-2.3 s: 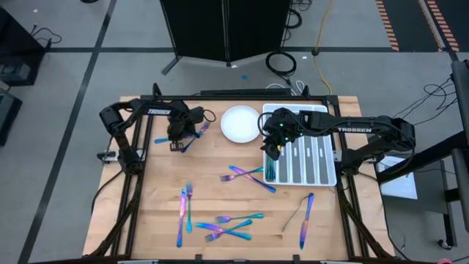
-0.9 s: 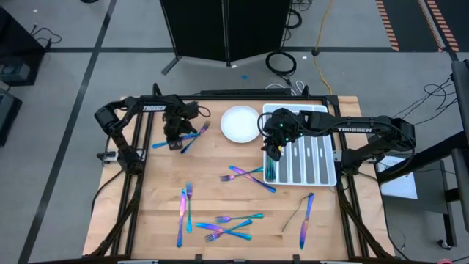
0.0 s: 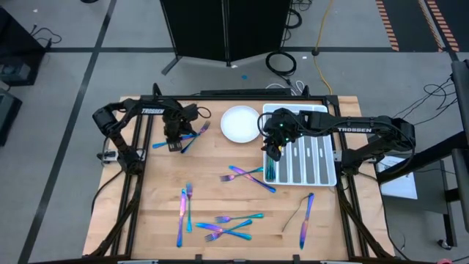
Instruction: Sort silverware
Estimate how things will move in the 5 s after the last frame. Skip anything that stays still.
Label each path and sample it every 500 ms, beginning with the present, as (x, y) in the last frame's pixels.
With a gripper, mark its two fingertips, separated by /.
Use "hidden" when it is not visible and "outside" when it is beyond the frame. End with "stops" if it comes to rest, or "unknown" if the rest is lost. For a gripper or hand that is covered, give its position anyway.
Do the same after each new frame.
iridescent knife: (175, 140) (175, 139) (175, 139) (179, 140) (186, 143) (188, 142) stops
robot's left gripper: (170, 140)/(171, 144) (170, 142)/(170, 142) (172, 144)/(172, 144) (180, 148)/(180, 148) (182, 147)/(182, 147) (183, 136)/(184, 136) (184, 136)/(187, 139) (186, 139)/(189, 142) (185, 141)/(188, 144) (188, 142)/(190, 144) (188, 144)/(189, 145)

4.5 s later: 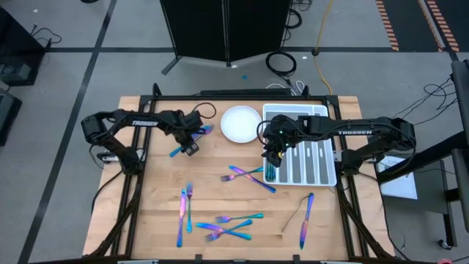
iridescent knife: (191, 140) (191, 140) (191, 139) (193, 139) (195, 141) (195, 141) (195, 141) (197, 139) (203, 139) (208, 143) (212, 147)
robot's left gripper: (188, 142)/(190, 144) (188, 144)/(189, 145) (189, 144)/(189, 144) (192, 142)/(192, 142) (193, 139)/(193, 139) (191, 140)/(194, 143) (192, 141)/(195, 144) (194, 138)/(194, 138) (211, 135)/(211, 135) (211, 142)/(212, 145) (212, 149)/(212, 155)

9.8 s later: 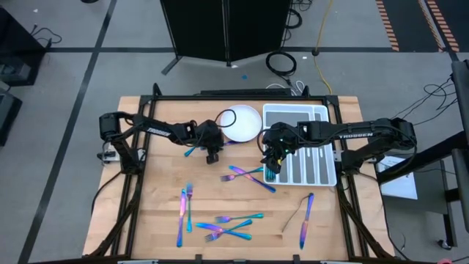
iridescent knife: (220, 145) (220, 149) (221, 152) (221, 152) (221, 152) (228, 154) stops
robot's left gripper: (219, 147)/(220, 152) (221, 146)/(221, 152) (221, 150)/(220, 155) (220, 151)/(219, 156) (220, 153)/(219, 156) (228, 148)/(228, 148) (224, 142)/(224, 142) (202, 144)/(202, 147) (199, 146)/(200, 150) (204, 146)/(204, 150) (214, 151)/(213, 156)
robot's right gripper: (261, 161)/(263, 155) (261, 162)/(263, 155) (261, 161)/(263, 155) (261, 161)/(263, 155) (261, 161)/(263, 155) (261, 161)/(263, 155) (256, 159)/(259, 152) (233, 155)/(235, 149) (227, 155)/(229, 148) (231, 158)/(231, 157) (232, 158)/(232, 158)

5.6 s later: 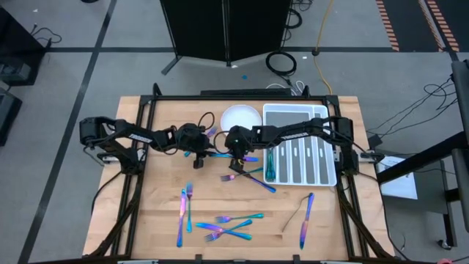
robot's left gripper: (216, 149)/(216, 154) (214, 151)/(214, 155) (214, 151)/(214, 154) (210, 151)/(210, 151) (211, 153)/(211, 153) (210, 154)/(210, 154) (210, 157)/(210, 157) (210, 157)/(210, 157) (210, 157)/(210, 157) (210, 157)/(210, 157) (214, 149)/(214, 152)
robot's right gripper: (229, 153)/(229, 153) (229, 154)/(229, 154) (230, 158)/(230, 158) (237, 152)/(237, 152) (235, 155)/(235, 155) (235, 155)/(235, 155) (236, 154)/(236, 154) (241, 161)/(243, 154) (251, 166)/(253, 157) (252, 162)/(253, 160) (248, 160)/(248, 158)

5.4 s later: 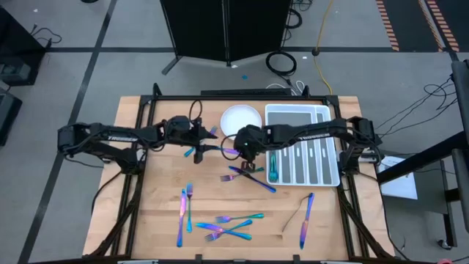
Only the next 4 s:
iridescent knife: (221, 150) (219, 147) (219, 147) (219, 147) (219, 147) (219, 146) (219, 141) (244, 146) (278, 149)
robot's left gripper: (218, 139)/(218, 148) (219, 141)/(218, 152) (221, 144)/(219, 155) (221, 146)/(220, 153) (221, 147)/(220, 152) (222, 148)/(222, 149) (216, 143)/(217, 144) (246, 150)/(247, 150) (285, 150)/(286, 150)
robot's right gripper: (240, 153)/(240, 151) (240, 151)/(240, 149) (239, 151)/(239, 148) (239, 150)/(239, 148) (239, 150)/(239, 148) (238, 151)/(239, 147) (256, 140)/(258, 133) (288, 138)/(291, 132) (306, 143)/(308, 136)

